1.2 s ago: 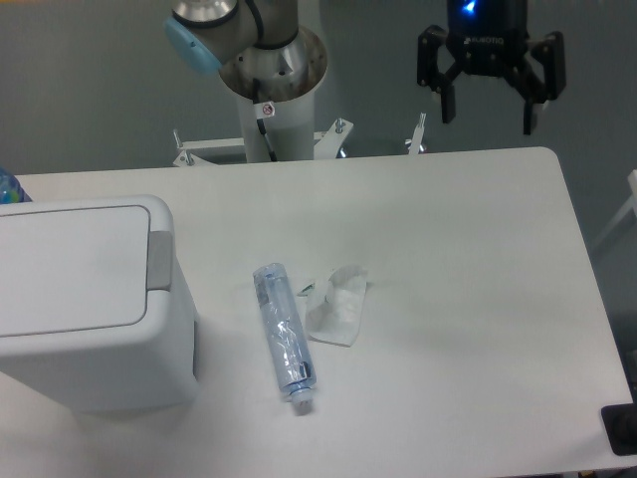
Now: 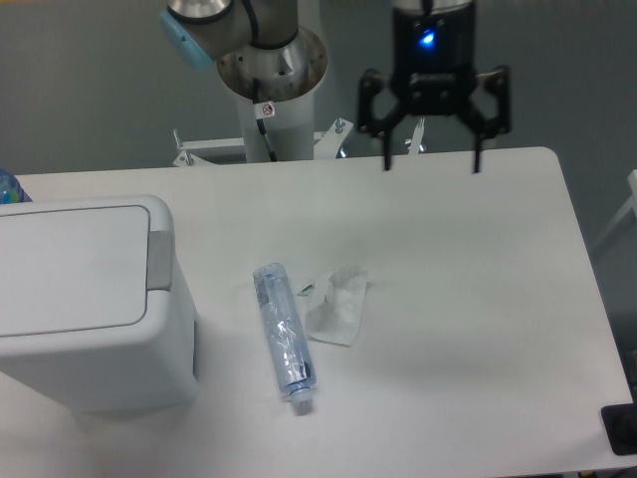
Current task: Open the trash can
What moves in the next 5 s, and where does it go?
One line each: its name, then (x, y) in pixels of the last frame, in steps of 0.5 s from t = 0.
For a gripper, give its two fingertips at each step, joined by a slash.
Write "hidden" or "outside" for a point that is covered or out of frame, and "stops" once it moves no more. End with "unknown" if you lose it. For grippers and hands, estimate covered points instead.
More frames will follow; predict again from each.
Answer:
white trash can lid: (70, 270) (70, 270) (70, 270) (70, 270) (70, 270) (70, 270) (70, 270) (54, 259) (39, 249) hidden hidden
gripper: (467, 192)/(386, 190) (364, 232)/(285, 228) (282, 270)/(204, 261) (251, 283)/(173, 274) (234, 290)/(157, 280) (233, 295)/(157, 284) (234, 295)/(158, 285) (234, 295)/(159, 285) (234, 299)/(160, 288) (235, 300)/(160, 289) (237, 303)/(156, 293)

